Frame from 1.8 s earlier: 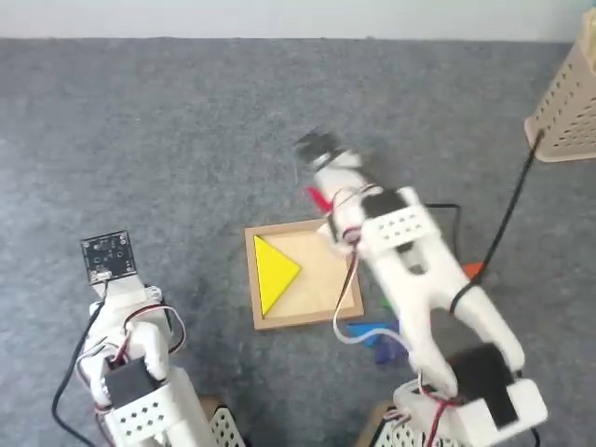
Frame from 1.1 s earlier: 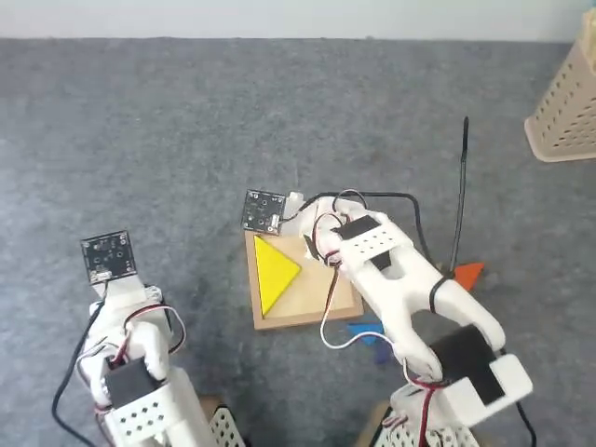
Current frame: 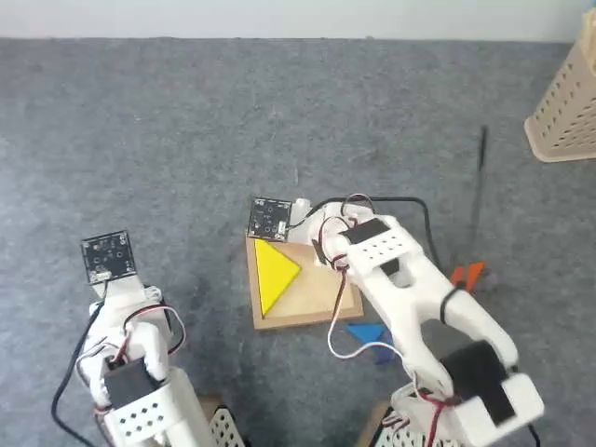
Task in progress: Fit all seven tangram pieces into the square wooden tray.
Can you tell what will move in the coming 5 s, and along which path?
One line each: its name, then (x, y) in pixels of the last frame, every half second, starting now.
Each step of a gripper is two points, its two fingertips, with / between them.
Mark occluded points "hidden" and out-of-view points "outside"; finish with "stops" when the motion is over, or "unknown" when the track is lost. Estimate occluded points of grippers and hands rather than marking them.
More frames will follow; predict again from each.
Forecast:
right gripper: (317, 248)/(320, 223) (322, 254)/(324, 228) (321, 255)/(323, 230) (332, 248)/(342, 226) (378, 250)/(396, 233) (384, 268)/(409, 260) (406, 268)/(431, 261) (402, 274)/(426, 265) (433, 272)/(457, 271) (452, 263)/(480, 270) (445, 266)/(475, 274)

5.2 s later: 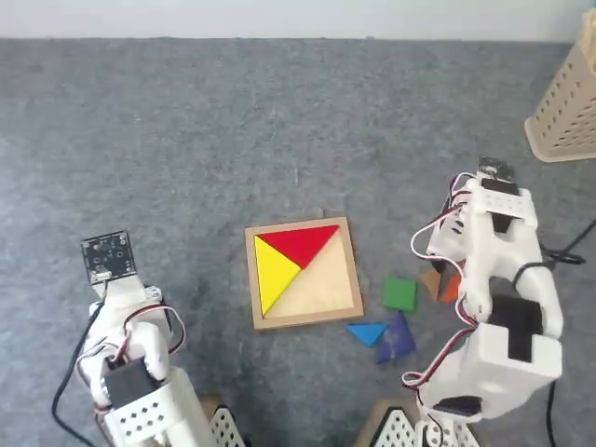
orange parallelogram: (461, 282) (453, 278) (441, 246) (363, 253) (335, 263) (323, 274) (316, 280) hidden hidden hidden (300, 297)
right gripper: (442, 271)/(473, 278) (445, 267)/(468, 278) (429, 238)/(454, 243) (351, 249)/(375, 241) (322, 261)/(345, 250) (311, 273)/(331, 260) (302, 287)/(315, 270) (298, 303)/(299, 280) (300, 308)/(298, 284) (302, 301)/(305, 278) (308, 282)/(324, 262)

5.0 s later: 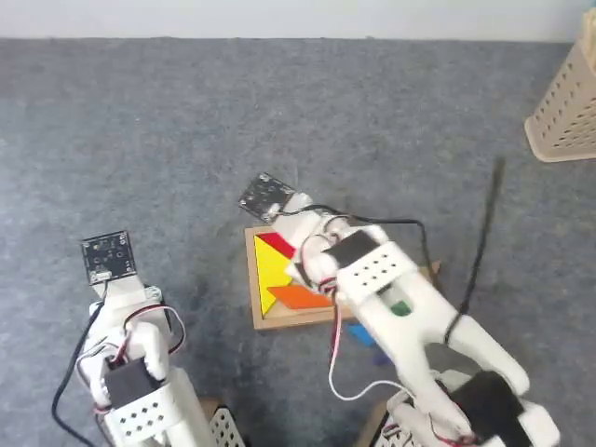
orange parallelogram: (300, 297) (301, 302) (302, 304) (303, 310) (303, 313) (303, 314) (303, 313) (304, 312) stops
right gripper: (308, 282)/(324, 262) (295, 293)/(307, 276) (296, 295)/(307, 277) (296, 304)/(305, 285) (299, 301)/(310, 283) (303, 302)/(315, 284) (306, 309)/(317, 291) (309, 315)/(319, 297) (316, 310)/(327, 294) (325, 302)/(338, 287) (326, 302)/(339, 287)

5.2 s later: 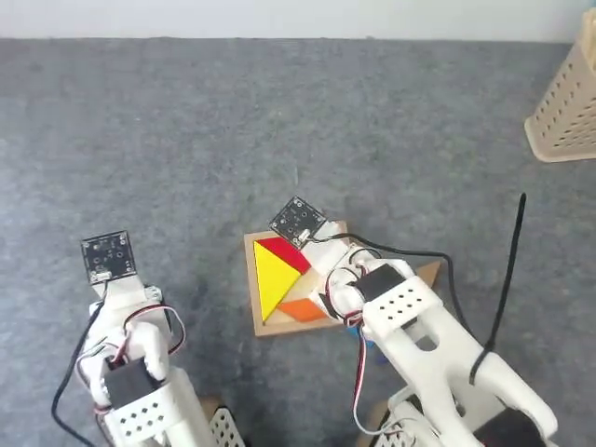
red triangle: (299, 248) (299, 248) (299, 248) (299, 248) (299, 248) (299, 248) (299, 248) (299, 248) (299, 247) (300, 241) (302, 236)
square wooden tray: (304, 278) (304, 278) (304, 278) (304, 278) (304, 278) (304, 278) (304, 278) (304, 278) (304, 277) (304, 272) (304, 266)
yellow triangle: (273, 278) (273, 278) (273, 278) (273, 278) (273, 278) (273, 278) (273, 278) (273, 278) (273, 278) (273, 271) (274, 264)
right gripper: (327, 302)/(340, 287) (327, 302)/(340, 287) (327, 302)/(340, 287) (327, 302)/(340, 287) (321, 312)/(334, 294) (312, 322)/(321, 298) (309, 325)/(308, 297) (306, 323)/(304, 295) (308, 320)/(304, 297) (311, 297)/(316, 277) (313, 273)/(327, 257)

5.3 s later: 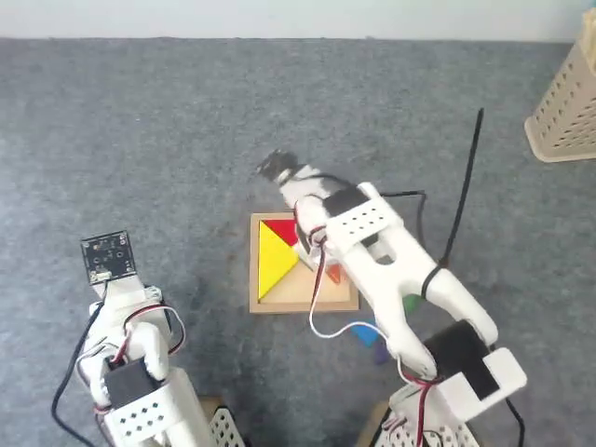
orange parallelogram: (326, 257) (331, 251) (336, 245) (337, 244) (338, 244) (339, 244) (338, 245) stops
right gripper: (315, 259)/(333, 245) (319, 251)/(340, 241) (324, 243)/(347, 237) (325, 241)/(349, 237) (325, 241)/(350, 237) (326, 241)/(350, 237) (326, 242)/(350, 237) (325, 243)/(349, 237) stops

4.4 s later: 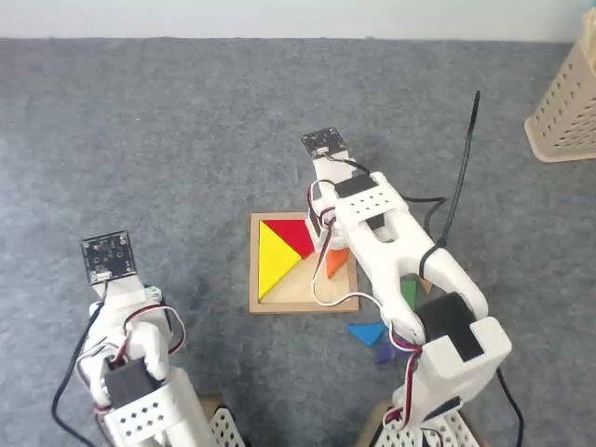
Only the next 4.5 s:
right gripper: (325, 246)/(349, 238) (325, 247)/(349, 238) (325, 247)/(349, 238) (326, 248)/(350, 239) (326, 248)/(350, 239) (326, 248)/(350, 239) (326, 250)/(350, 242) (326, 250)/(350, 242) (324, 247)/(352, 237) (334, 240)/(364, 230)

